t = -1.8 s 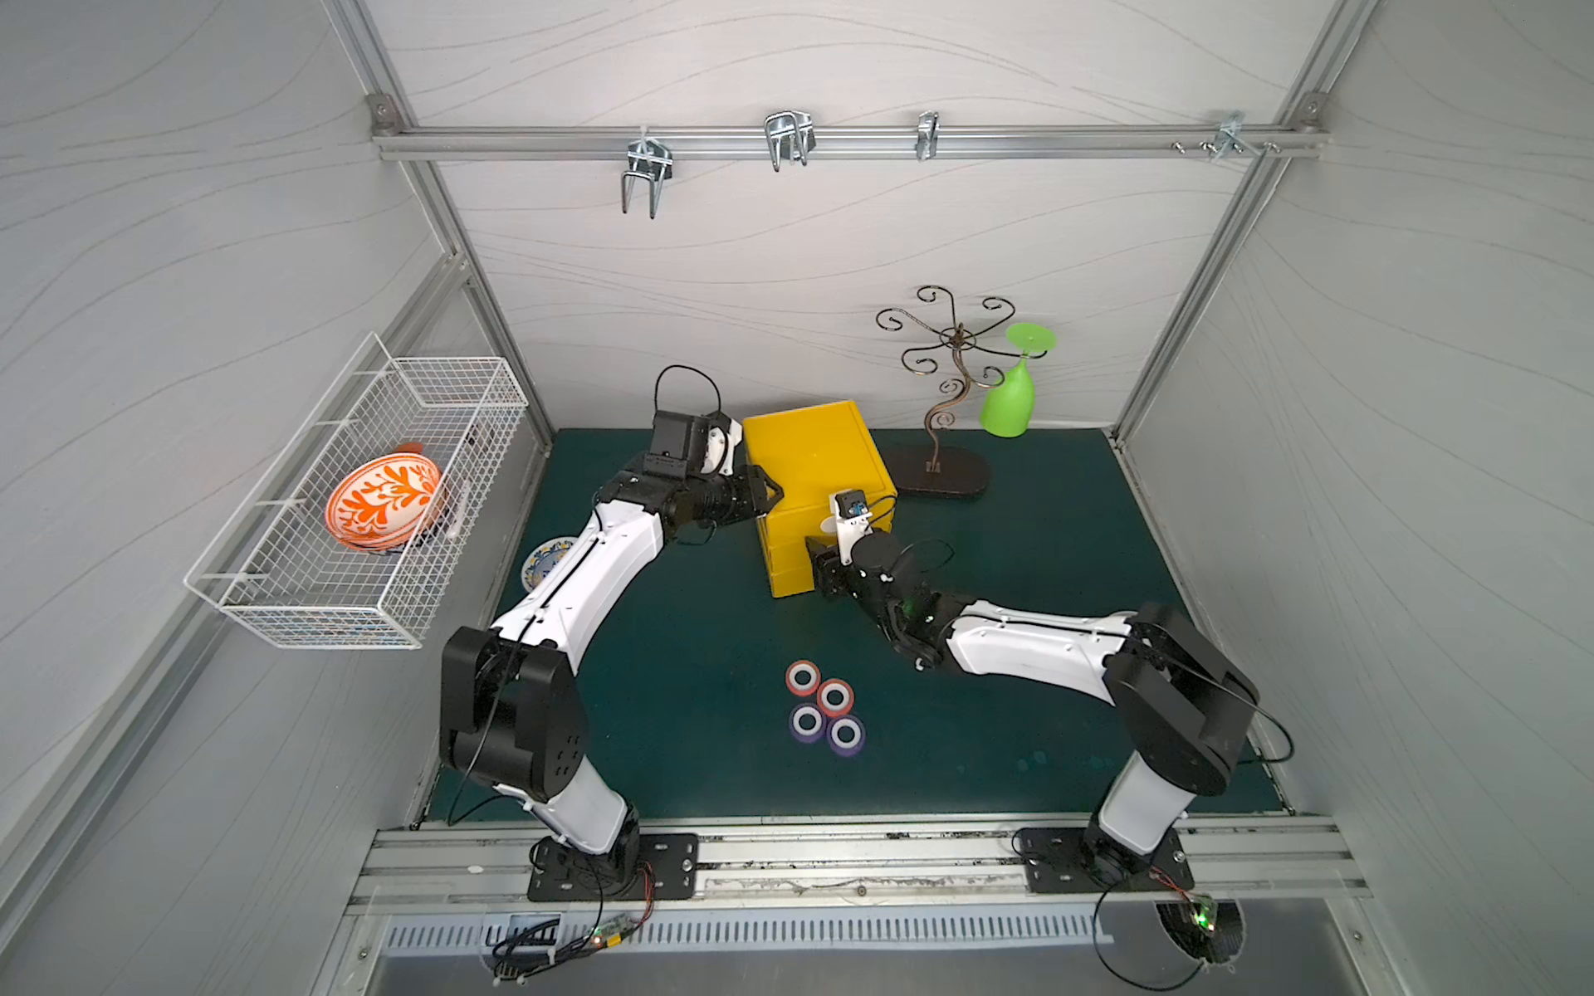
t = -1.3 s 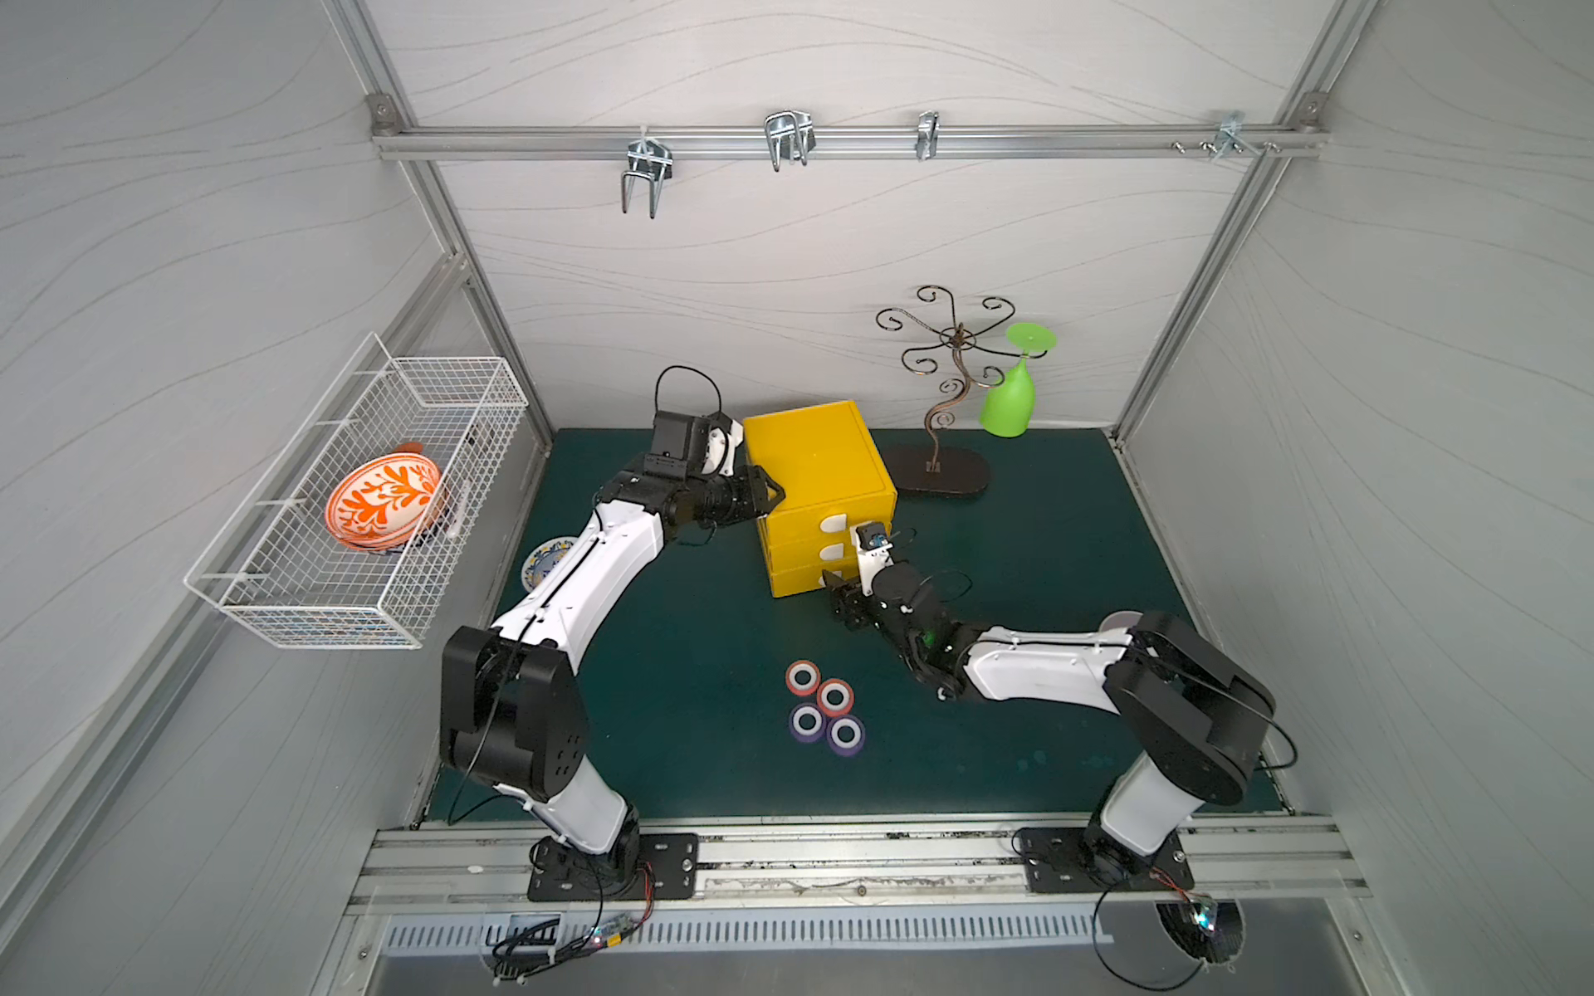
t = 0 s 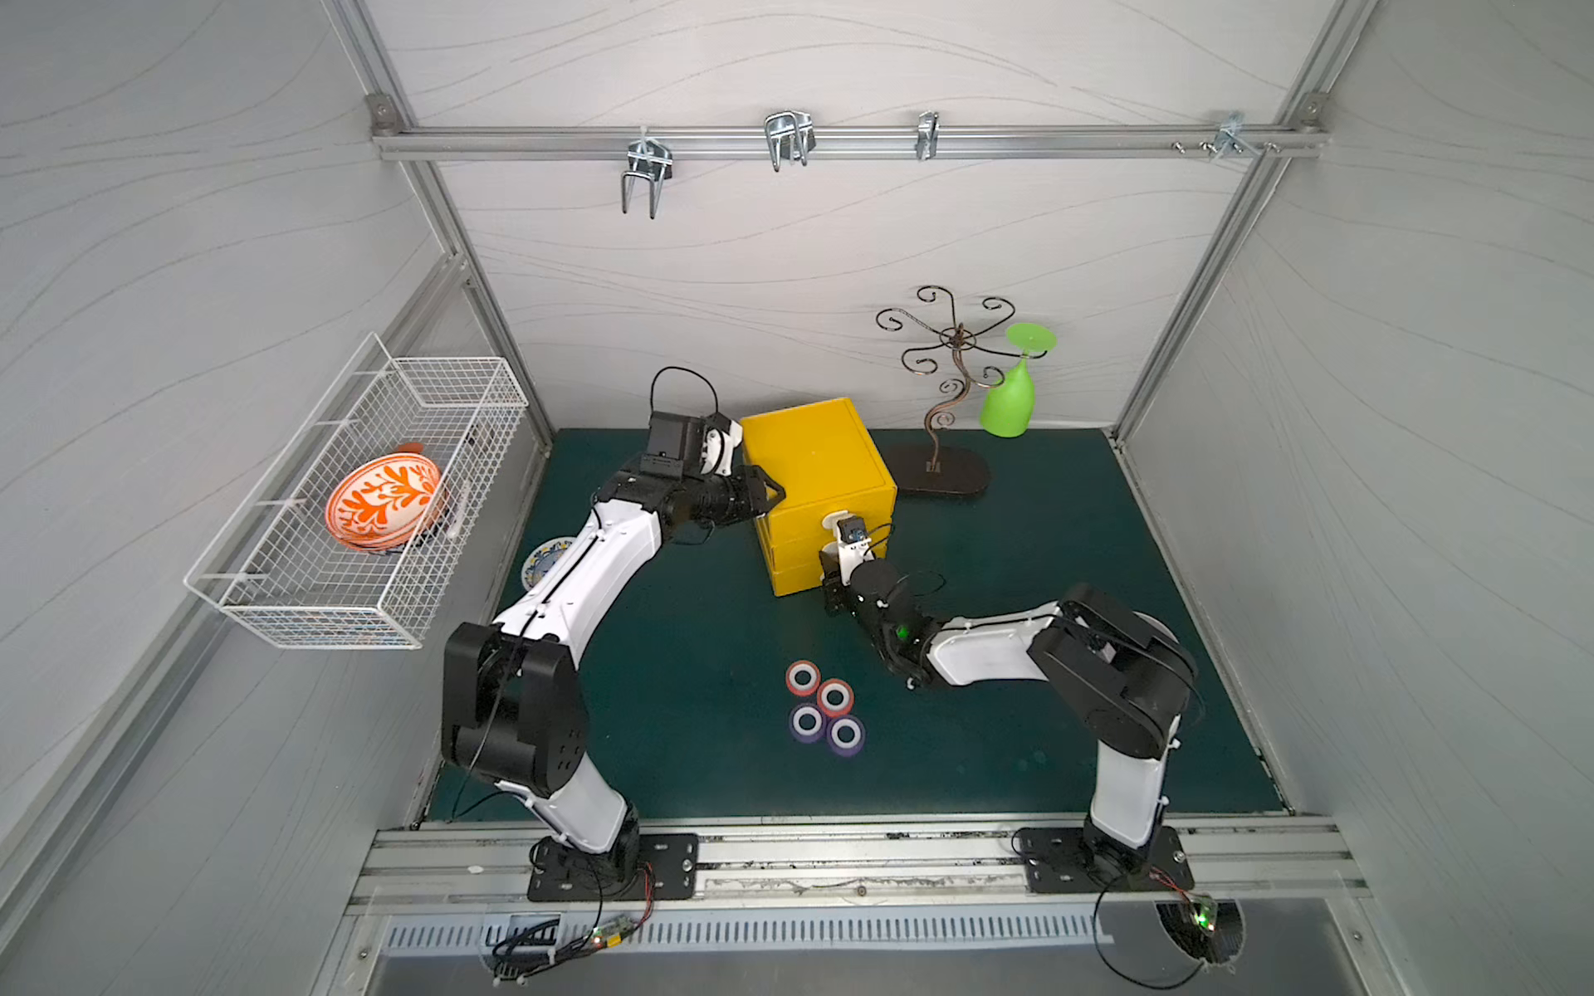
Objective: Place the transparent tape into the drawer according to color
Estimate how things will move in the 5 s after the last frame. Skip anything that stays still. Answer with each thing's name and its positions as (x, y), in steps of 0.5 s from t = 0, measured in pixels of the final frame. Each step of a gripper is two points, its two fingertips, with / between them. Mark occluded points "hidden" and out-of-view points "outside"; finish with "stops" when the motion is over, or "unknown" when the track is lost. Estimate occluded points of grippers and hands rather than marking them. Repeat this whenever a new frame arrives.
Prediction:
yellow drawer with white handle: (822, 525) (822, 525) (827, 543) (831, 557) stops
left gripper: (782, 491)/(782, 500) (782, 491)/(782, 500) (785, 491)/(785, 500) (785, 491)/(785, 500) (787, 493)/(787, 502) (778, 505)/(778, 516) (757, 546)/(757, 560) (748, 592)/(748, 608) (742, 606)/(742, 624) stops
right gripper: (824, 558)/(837, 553) (824, 558)/(837, 553) (832, 580)/(844, 575) (834, 598)/(848, 593) (832, 614)/(848, 606) (837, 651)/(853, 636) (846, 704)/(857, 681) (845, 735)/(850, 706) (851, 746)/(849, 715) stops

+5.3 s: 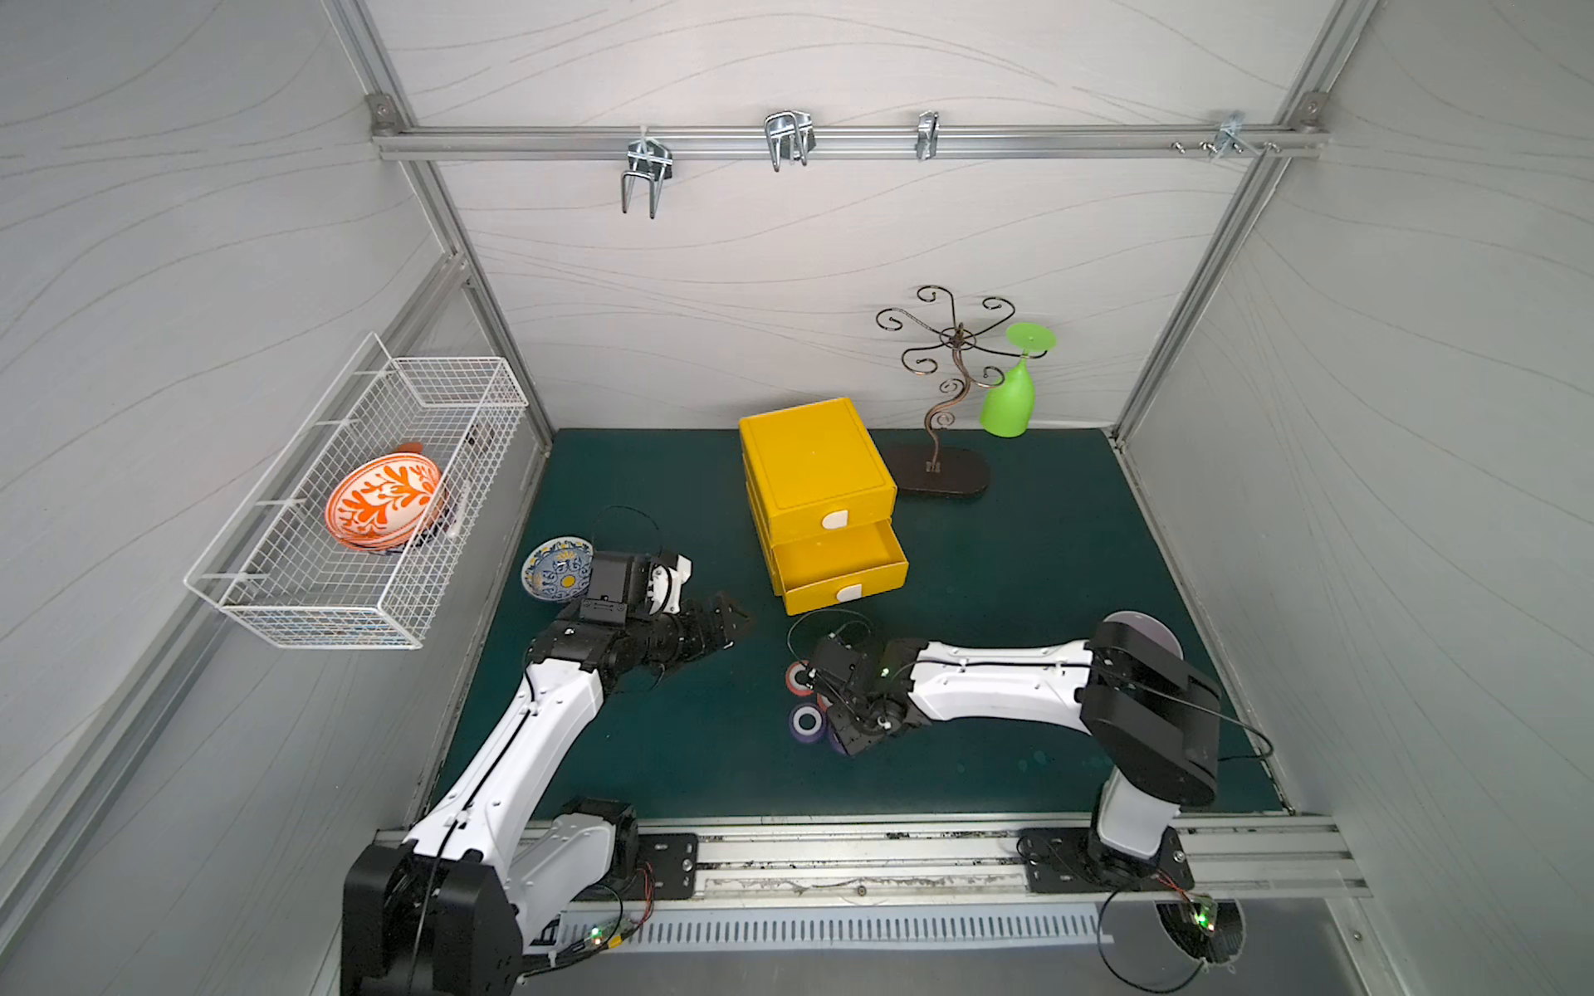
purple tape roll: (847, 737) (847, 737) (850, 733) (859, 694) (868, 627) (875, 557) (867, 556) stops
left gripper: (750, 613)/(750, 630) (750, 613)/(750, 630) (750, 613)/(750, 630) (750, 613)/(750, 630) (751, 618)/(751, 636) (754, 626)/(752, 645) (760, 639)/(756, 659) (770, 658)/(763, 684) (790, 686)/(783, 720) (810, 702)/(799, 737) (814, 706)/(801, 740)
right gripper: (847, 752)/(844, 720) (847, 752)/(844, 720) (853, 749)/(847, 717) (867, 711)/(858, 679) (877, 645)/(868, 613) (881, 574)/(873, 542) (875, 564)/(868, 531) (874, 563)/(864, 531) (894, 605)/(886, 572) (911, 623)/(904, 593) (918, 626)/(910, 596)

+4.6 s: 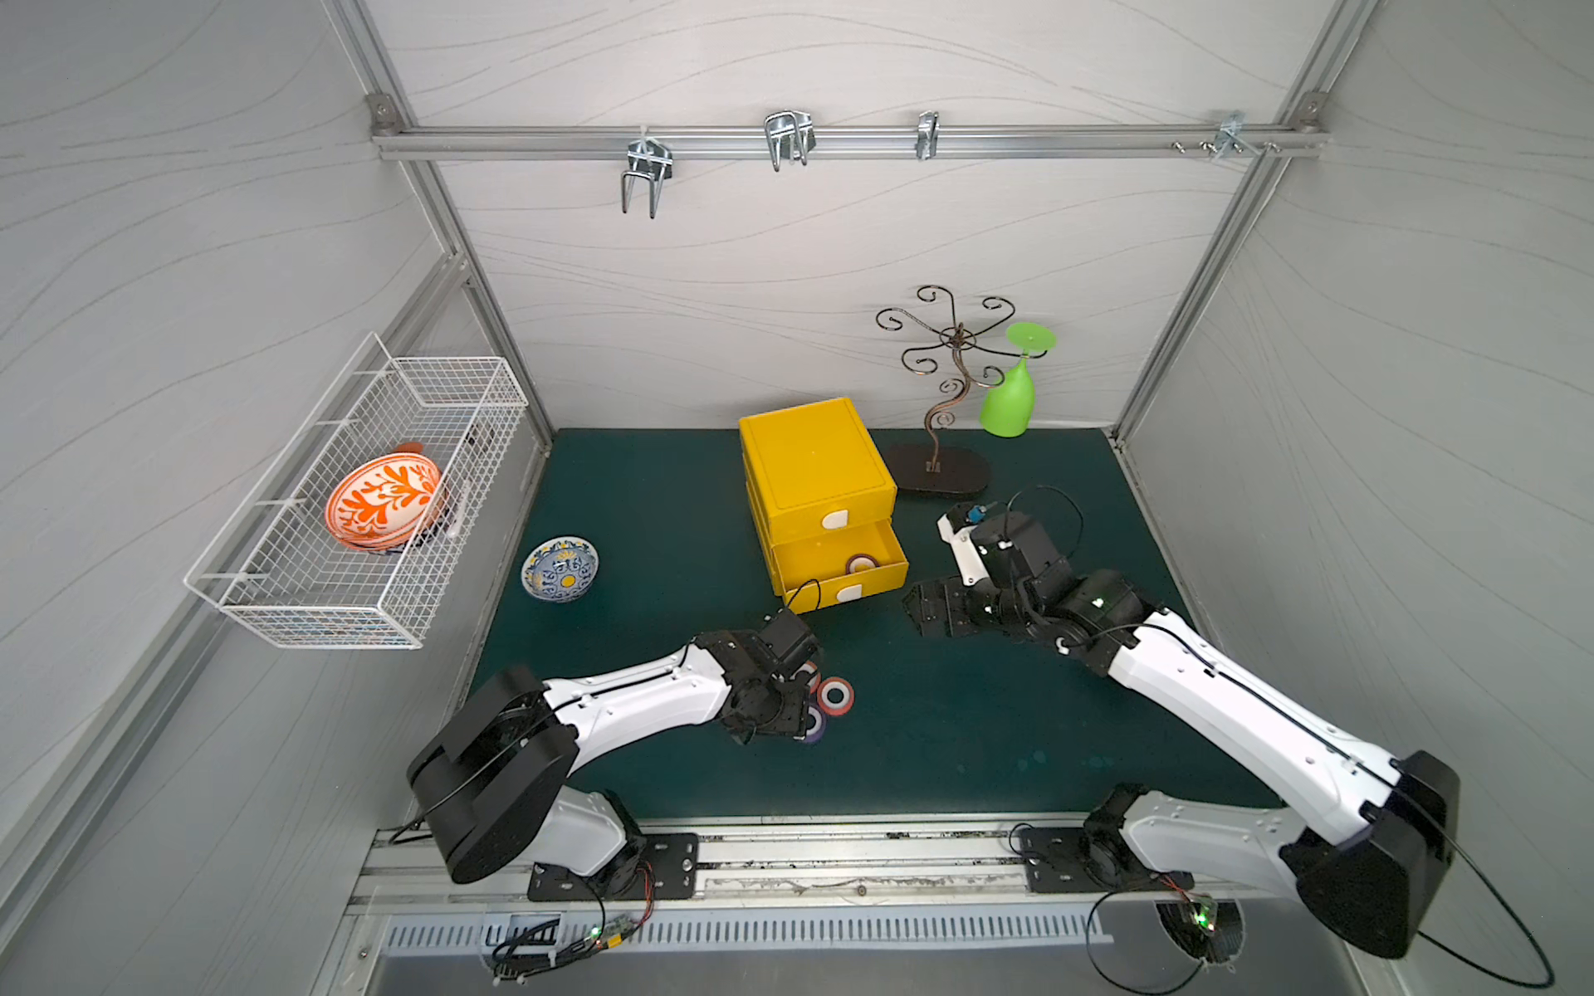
purple tape roll: (807, 722) (807, 722) (806, 723) (801, 725) (800, 727) hidden hidden hidden hidden hidden (794, 570)
left gripper: (814, 705)/(802, 740) (814, 706)/(801, 740) (814, 708)/(799, 740) (809, 710)/(794, 740) (807, 712)/(792, 740) (795, 670)/(783, 700) (797, 621)/(784, 648) (800, 593)/(787, 621) (805, 578)/(792, 607) (809, 563)/(797, 593) (796, 498)/(792, 520)
right gripper: (914, 625)/(907, 595) (918, 626)/(911, 597) (922, 627)/(914, 598) (924, 628)/(917, 601) (924, 630)/(919, 605) (924, 632)/(919, 607) (926, 632)/(921, 608) (921, 635)/(915, 610) (911, 639)/(905, 614) (902, 642)/(894, 618) (886, 649)/(881, 624)

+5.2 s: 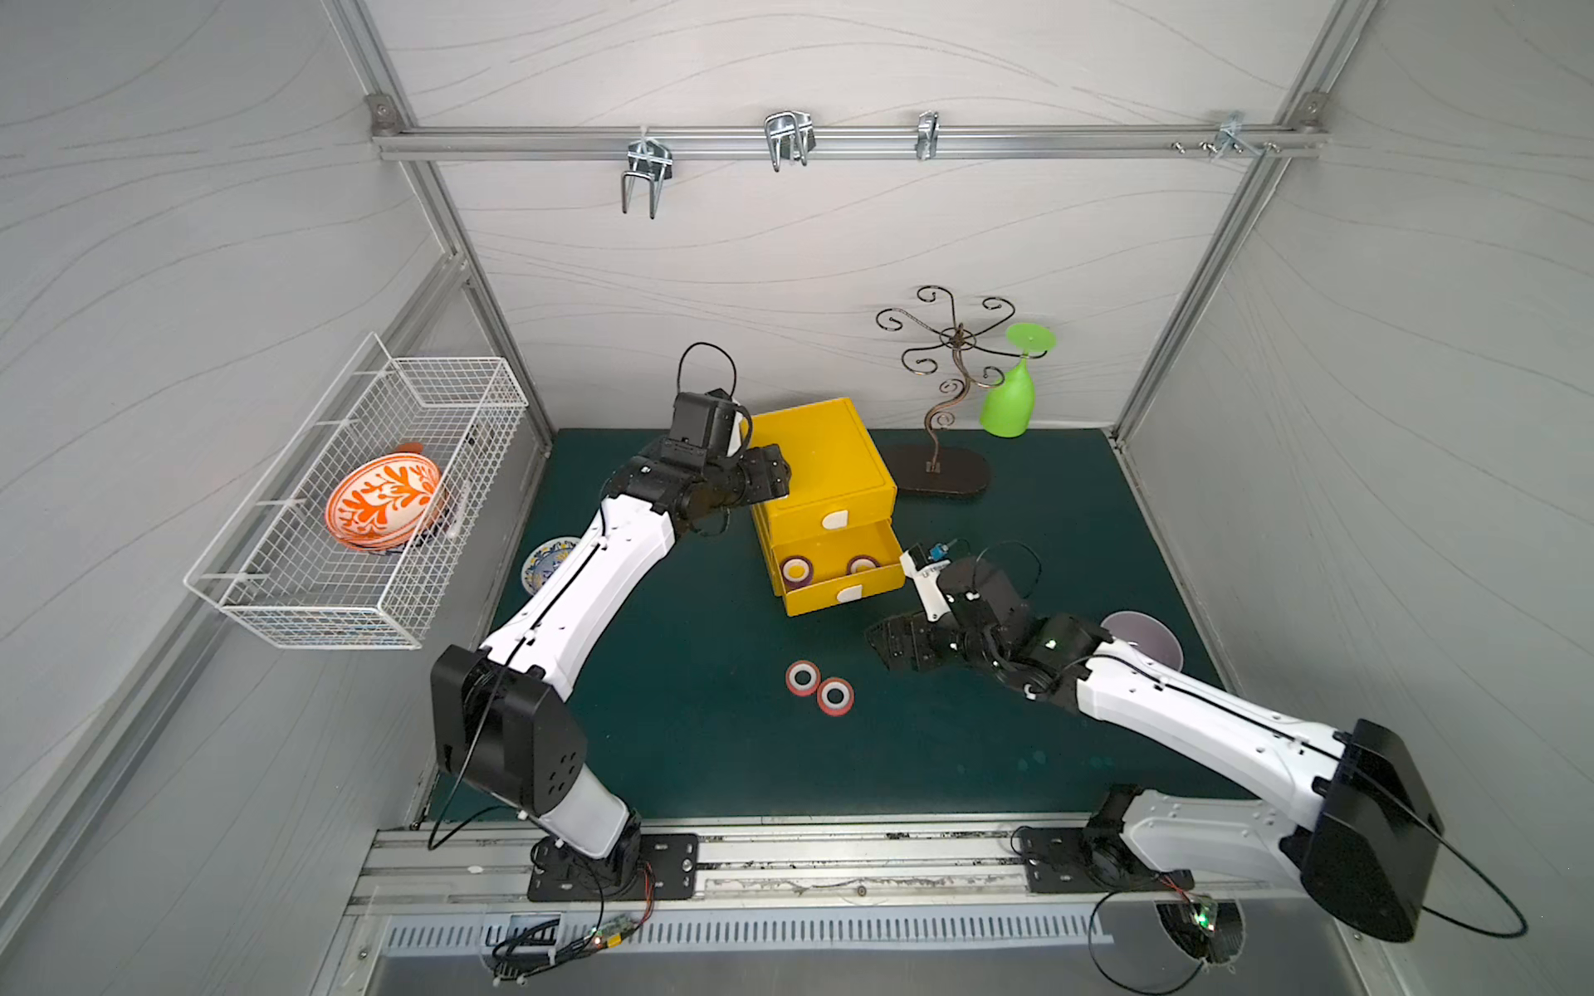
yellow drawer with white handle: (832, 563) (832, 563) (832, 563) (831, 560) (828, 548) (824, 532) stops
right gripper: (879, 652)/(874, 627) (867, 649)/(862, 628) (855, 634)/(856, 616) (849, 613)/(857, 602) (837, 592)/(850, 585) (830, 566)/(843, 561) (825, 560)/(837, 555) (833, 593)/(845, 586) (827, 589)/(841, 581) stops

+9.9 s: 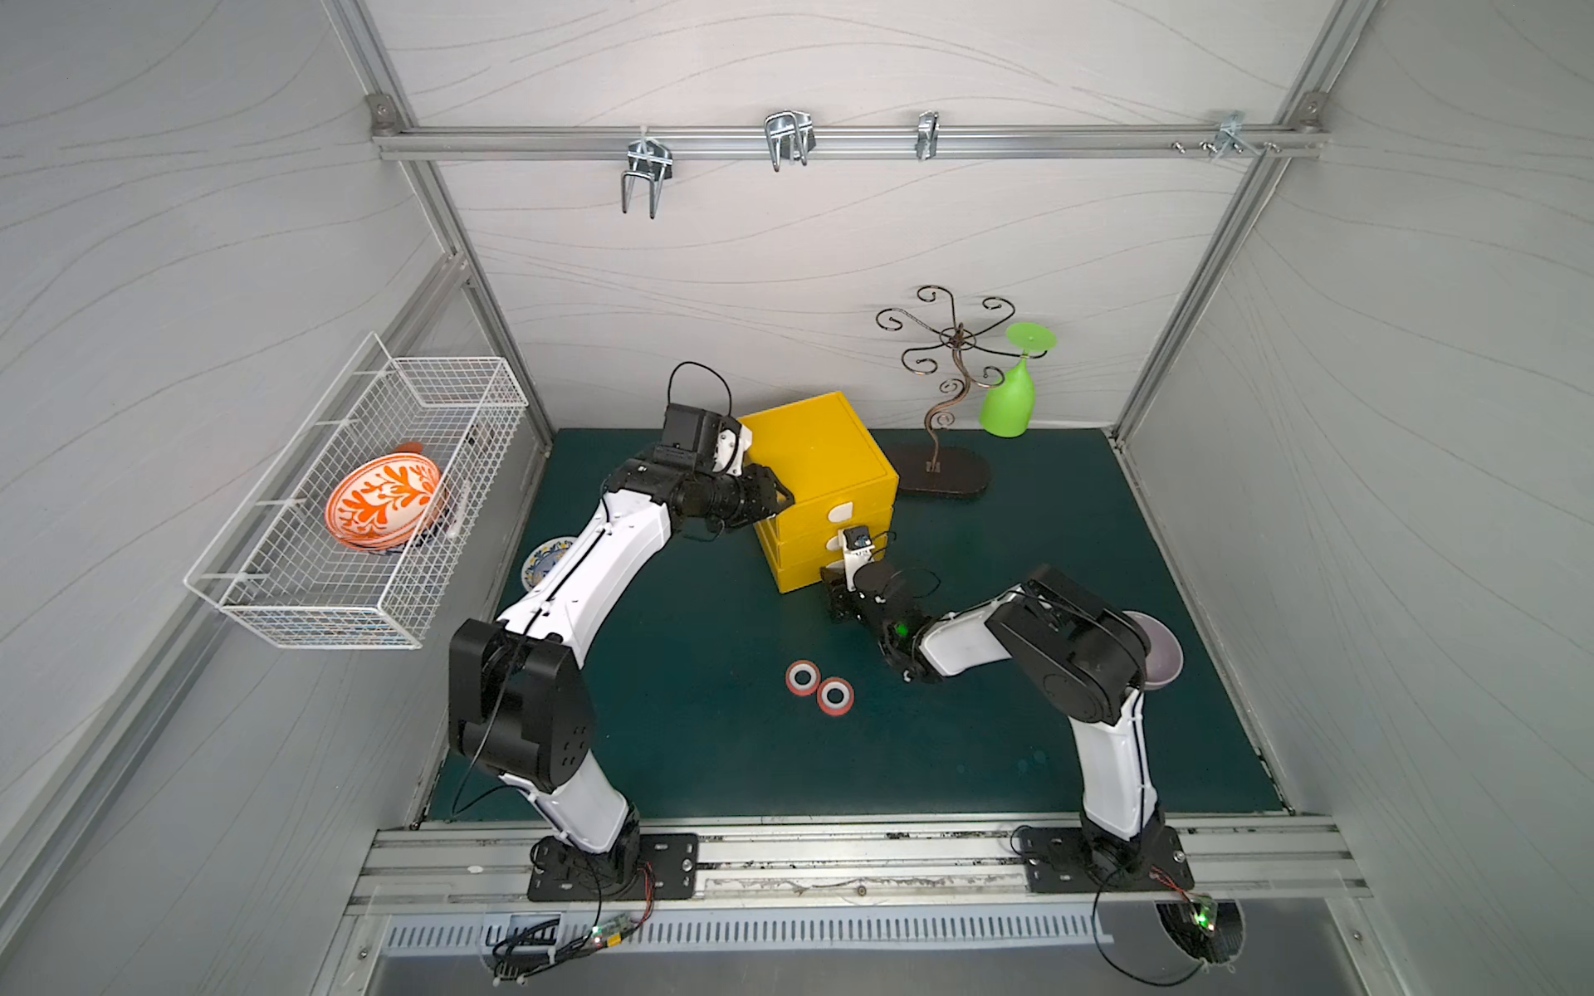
yellow drawer with white handle: (824, 545) (824, 545) (826, 554) (836, 574) (844, 590) stops
left gripper: (792, 496)/(792, 505) (792, 496)/(792, 505) (794, 496)/(794, 505) (795, 496)/(795, 506) (797, 502)/(797, 512) (791, 529)/(791, 540) (776, 574)/(776, 587) (766, 608)/(766, 624) stops
right gripper: (824, 573)/(837, 568) (824, 573)/(837, 568) (829, 583)/(841, 578) (838, 609)/(850, 603) (842, 636)/(856, 627) (840, 662)/(853, 647) (837, 695)/(841, 672) (841, 711)/(835, 682) stops

